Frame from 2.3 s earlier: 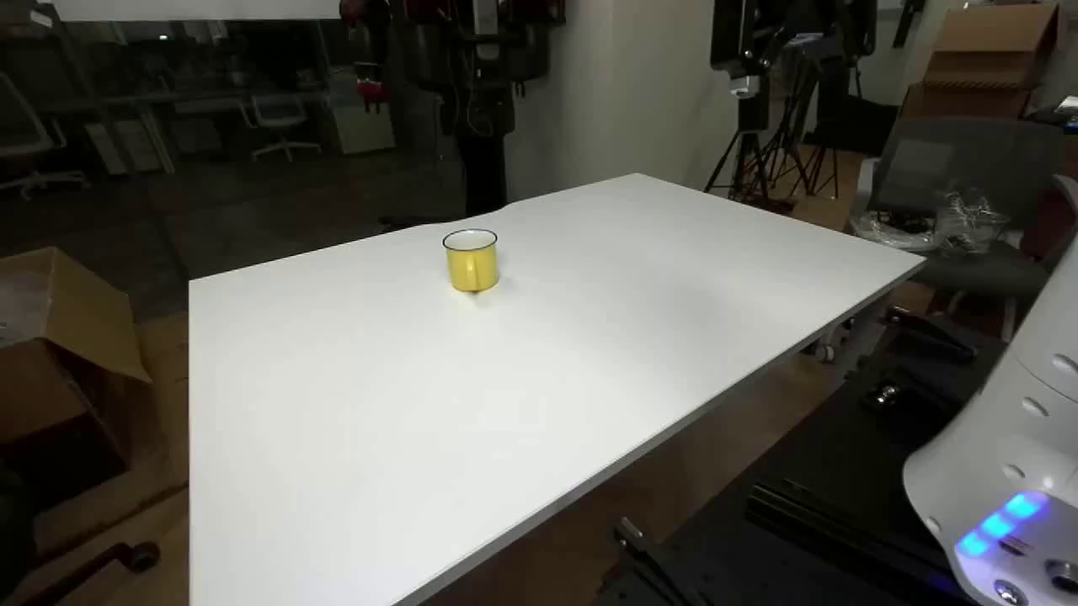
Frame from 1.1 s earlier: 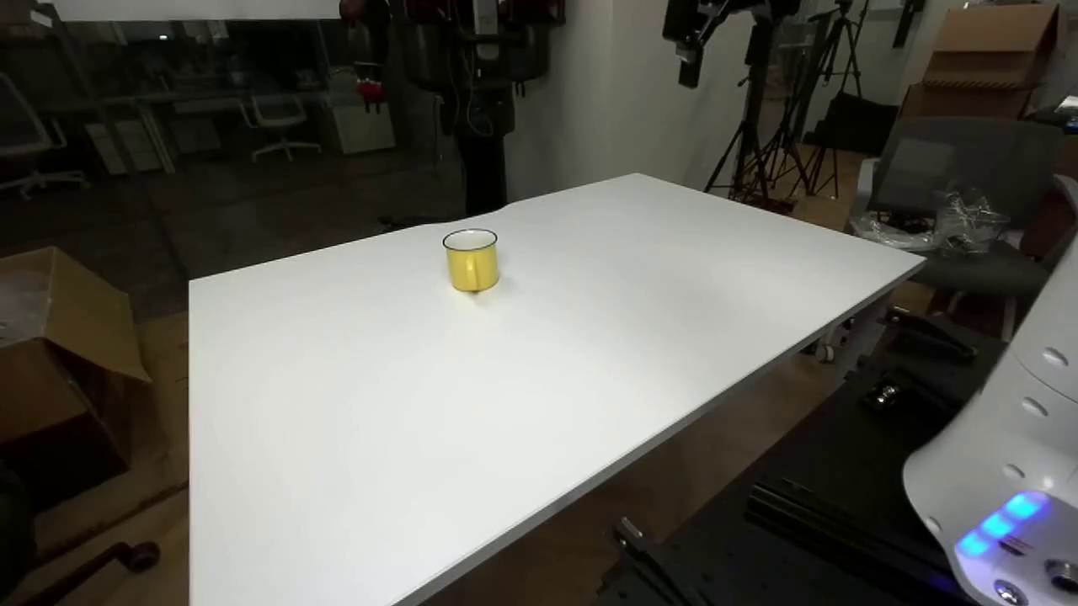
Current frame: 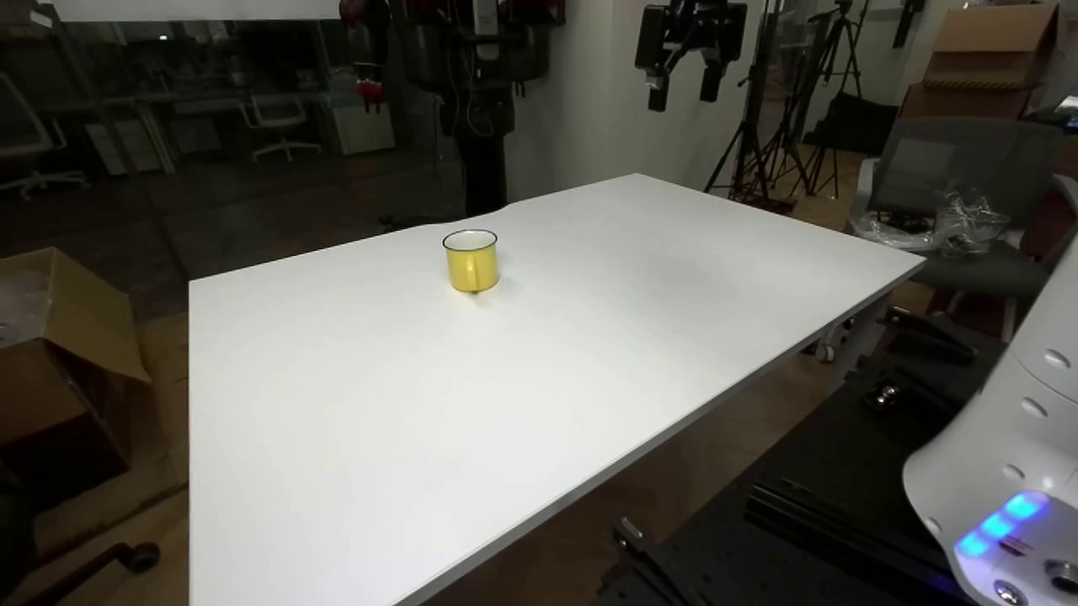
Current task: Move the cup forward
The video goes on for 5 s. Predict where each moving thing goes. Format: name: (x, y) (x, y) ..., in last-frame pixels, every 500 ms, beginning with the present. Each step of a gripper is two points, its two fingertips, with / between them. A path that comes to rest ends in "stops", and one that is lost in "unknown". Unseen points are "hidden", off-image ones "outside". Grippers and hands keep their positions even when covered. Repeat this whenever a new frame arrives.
gripper: (705, 99)/(658, 108) (708, 93)/(661, 102) (678, 93)/(632, 101) (650, 113)/(605, 122) (618, 128)/(575, 138) (558, 174)/(519, 186) (553, 178)/(515, 190) (543, 190)/(507, 202) (526, 207)/(491, 221) (509, 218)/(478, 234) (508, 211)/(478, 228)

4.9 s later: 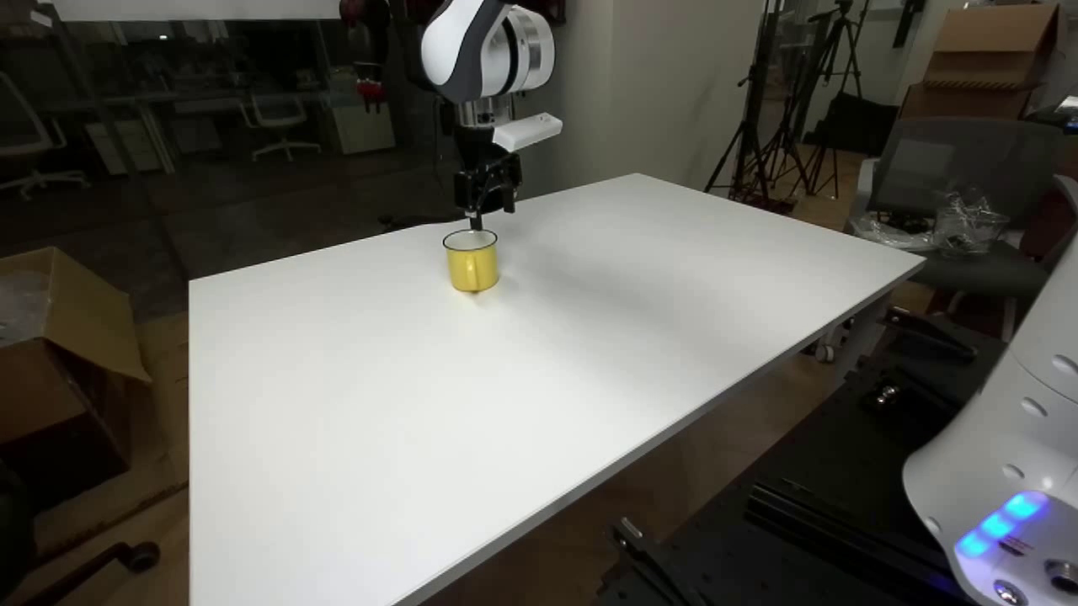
gripper: (508, 211)/(478, 227) (515, 215)/(486, 231) (517, 215)/(489, 231) (495, 214)/(466, 229) (489, 215)/(460, 230) (483, 218)/(454, 233) (481, 223)/(451, 239) (485, 237)/(460, 252) (482, 252)/(472, 258) stops

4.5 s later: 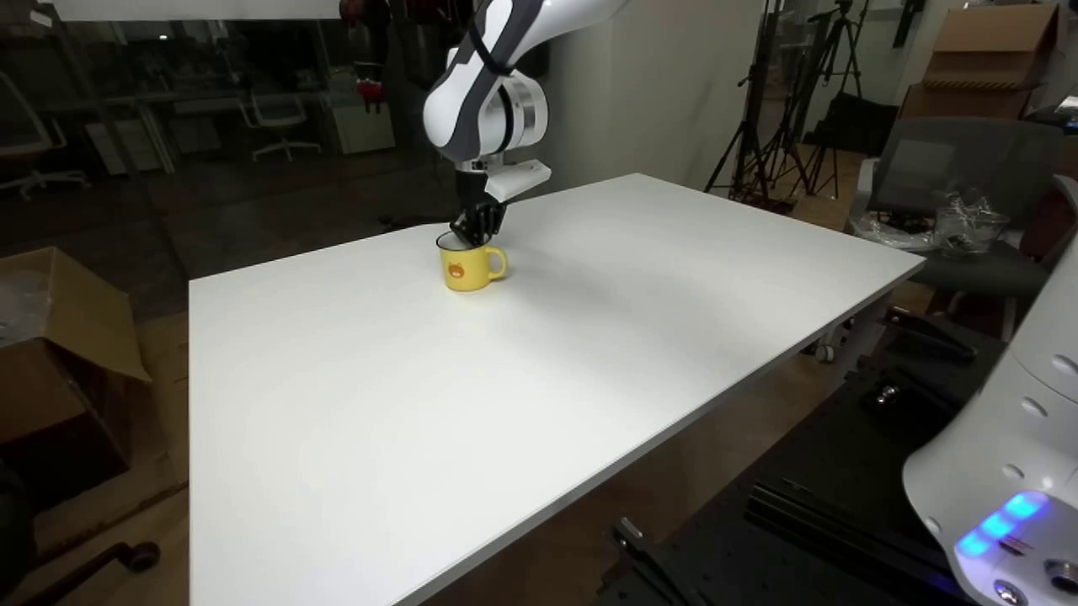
yellow mug: (467, 261) (467, 262) (467, 263) (471, 269) (501, 295) (550, 317) (559, 322) stops
gripper: (482, 255)/(479, 257) (483, 256)/(480, 258) (483, 257)/(480, 259) (481, 262)/(478, 264) (515, 287)/(512, 289) (573, 312)/(569, 315) stops

